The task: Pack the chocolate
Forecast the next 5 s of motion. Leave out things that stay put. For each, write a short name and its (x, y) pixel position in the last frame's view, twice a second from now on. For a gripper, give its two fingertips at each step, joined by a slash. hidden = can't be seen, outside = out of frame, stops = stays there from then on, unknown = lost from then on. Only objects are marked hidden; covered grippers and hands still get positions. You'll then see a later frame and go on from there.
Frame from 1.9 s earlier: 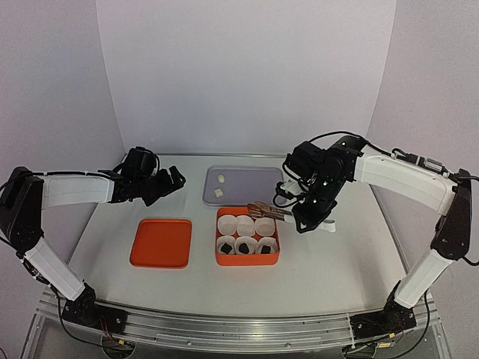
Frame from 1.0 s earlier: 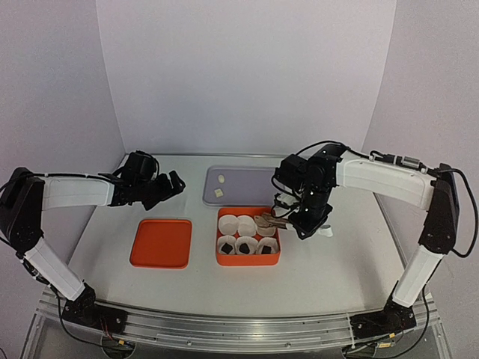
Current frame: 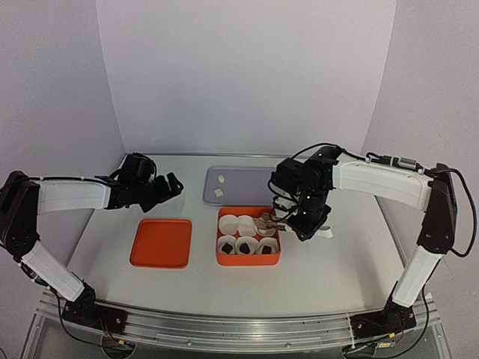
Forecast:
metal tongs with white handle: (292, 227) (290, 222) (274, 205) (239, 191) (239, 190) (240, 191) (242, 195) (243, 196) (243, 195) (244, 189) (253, 177)
square white chocolate: (219, 193) (219, 193) (219, 193) (219, 193) (219, 193) (219, 193) (219, 193) (219, 191) (219, 190) (219, 183) (223, 168)
robot's right gripper: (301, 238)/(308, 231) (301, 237)/(308, 229) (288, 217)/(294, 210) (244, 205)/(252, 199) (248, 201)/(256, 194) (249, 203)/(256, 196) (251, 206)/(259, 200) (252, 206)/(258, 200) (253, 205)/(258, 201) (251, 200)/(256, 197) (261, 189)/(266, 186)

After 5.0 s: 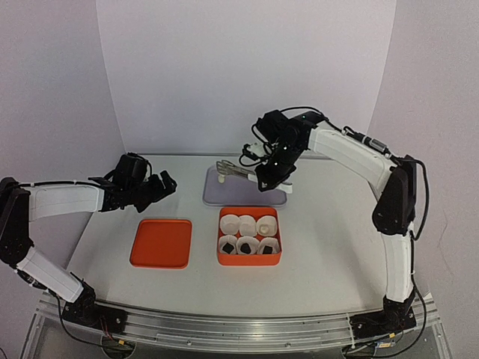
metal tongs with white handle: (253, 177) (279, 207) (278, 223) (271, 235) (268, 239) (266, 241) (264, 243) (263, 243) (262, 244) (262, 244) (263, 235)
square white chocolate: (223, 168) (247, 194) (251, 207) (250, 217) (247, 219) (248, 222) (246, 225) stops
robot's left gripper: (152, 198)/(175, 184) (154, 201)/(177, 187) (158, 194)/(181, 180) stops
robot's right gripper: (261, 189)/(266, 186) (291, 220)/(297, 216) (280, 235)/(288, 232) (273, 245)/(280, 242) (269, 251)/(276, 249) (268, 253)/(276, 250) (266, 257)/(273, 255) (263, 255)/(271, 253) (261, 257)/(269, 254) (261, 257)/(271, 254) (264, 255)/(274, 251)

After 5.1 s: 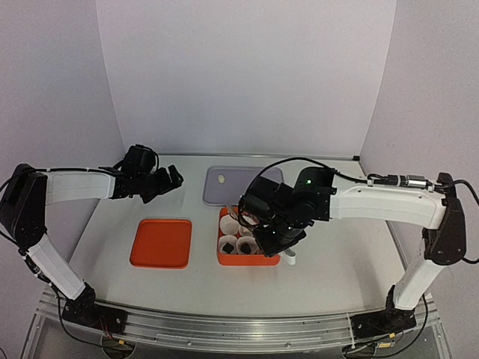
metal tongs with white handle: (263, 233) (248, 186) (244, 182) (242, 185) (241, 188) (242, 188) (244, 188) (244, 187) (245, 186) (248, 177) (262, 194)
oval white chocolate: (221, 179) (221, 179) (221, 179) (221, 179) (221, 179) (221, 179) (224, 177) (225, 176) (225, 174) (221, 166) (224, 185)
robot's left gripper: (158, 191)/(181, 179) (155, 188)/(178, 176) (152, 189)/(176, 177) (150, 192)/(174, 179) (151, 194)/(174, 182) (150, 194)/(174, 182) (150, 194)/(174, 182) (149, 194)/(173, 181) (148, 192)/(172, 179) (147, 190)/(171, 176) (147, 187)/(170, 174)
robot's right gripper: (264, 247)/(274, 243) (250, 202)/(260, 198) (247, 193)/(255, 190) (246, 197)/(254, 193) (245, 199)/(253, 194) (247, 199)/(254, 195) (249, 201)/(256, 197) (250, 200)/(256, 197) (251, 197)/(256, 194) (251, 188)/(256, 185) (274, 202)/(278, 198)

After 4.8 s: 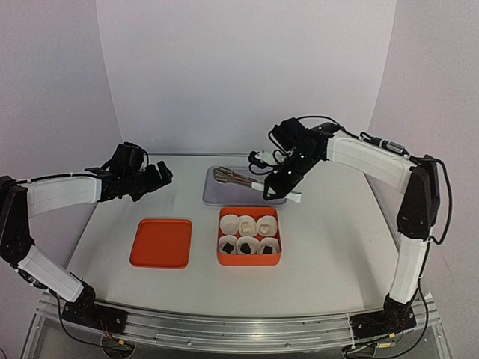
metal tongs with white handle: (257, 185) (273, 213) (273, 225) (271, 223) (269, 223) (269, 224) (268, 225) (267, 225) (269, 218) (292, 212) (320, 207)
oval white chocolate: (221, 175) (229, 206) (231, 221) (231, 220) (230, 220) (231, 223) (231, 225) stops
robot's right gripper: (266, 198)/(270, 194) (287, 226)/(290, 221) (284, 236)/(287, 231) (283, 233)/(286, 229) (281, 234)/(284, 229) (281, 234)/(284, 229) (280, 235)/(283, 230) (280, 236)/(283, 229) (281, 230)/(284, 224) (298, 207)/(304, 201) (330, 202)/(338, 201)

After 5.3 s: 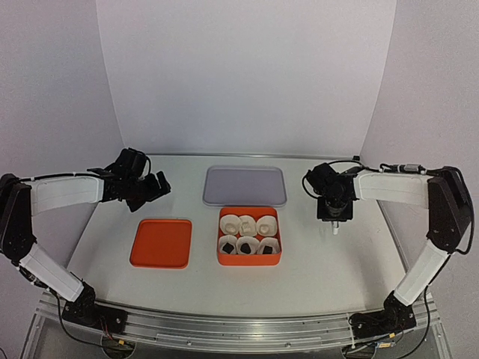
metal tongs with white handle: (335, 203) (329, 211) (325, 216) stops
orange square lid: (162, 243) (162, 243) (162, 243) (162, 243) (162, 243) (162, 233) (168, 206) (191, 180) (211, 180) (220, 182) (229, 171)
robot's left gripper: (144, 200)/(168, 187) (133, 214)/(158, 201) (124, 231)/(149, 220) (127, 240)/(142, 234) (130, 243)/(138, 241) (137, 240)/(137, 240) (135, 214)/(136, 214) (172, 190)/(172, 189) (182, 189)/(182, 189) (178, 183)/(190, 179) (175, 169)/(198, 156)
robot's right gripper: (329, 215)/(338, 215) (321, 228)/(331, 229) (315, 226)/(333, 229) (311, 210)/(337, 214) (310, 205)/(336, 208) (309, 204)/(336, 206) (289, 191)/(313, 196) (231, 164)/(245, 171) (223, 171)/(231, 176) (230, 177)/(231, 177) (245, 167)/(246, 166)

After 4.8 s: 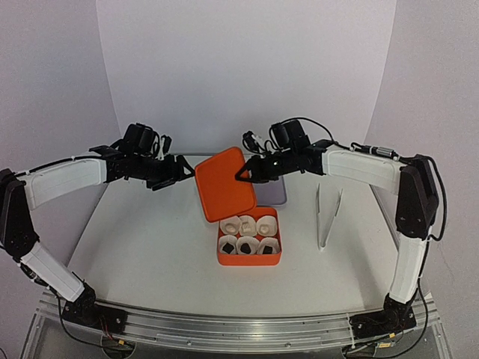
orange square lid: (225, 184) (230, 158) (213, 147) (212, 149) (207, 150) (203, 157) (199, 165) (203, 162) (209, 162) (224, 177) (236, 200)
robot's left gripper: (175, 181)/(195, 173) (180, 153)/(199, 133) (183, 149)/(197, 123) (191, 147)/(196, 134) (196, 143)/(196, 141) (191, 146)/(192, 144) (188, 160)/(188, 160) (189, 157)/(189, 156) (194, 157)/(194, 157) (187, 179)/(197, 165) (175, 197)/(193, 183)
robot's right gripper: (237, 177)/(239, 177) (235, 159)/(236, 156) (220, 149)/(221, 147) (211, 149)/(212, 146) (209, 171)/(215, 155) (218, 210)/(231, 180) (250, 160)/(263, 163) (234, 160)/(238, 171) (228, 156)/(228, 160) (238, 167)/(238, 168) (254, 195)/(254, 197)

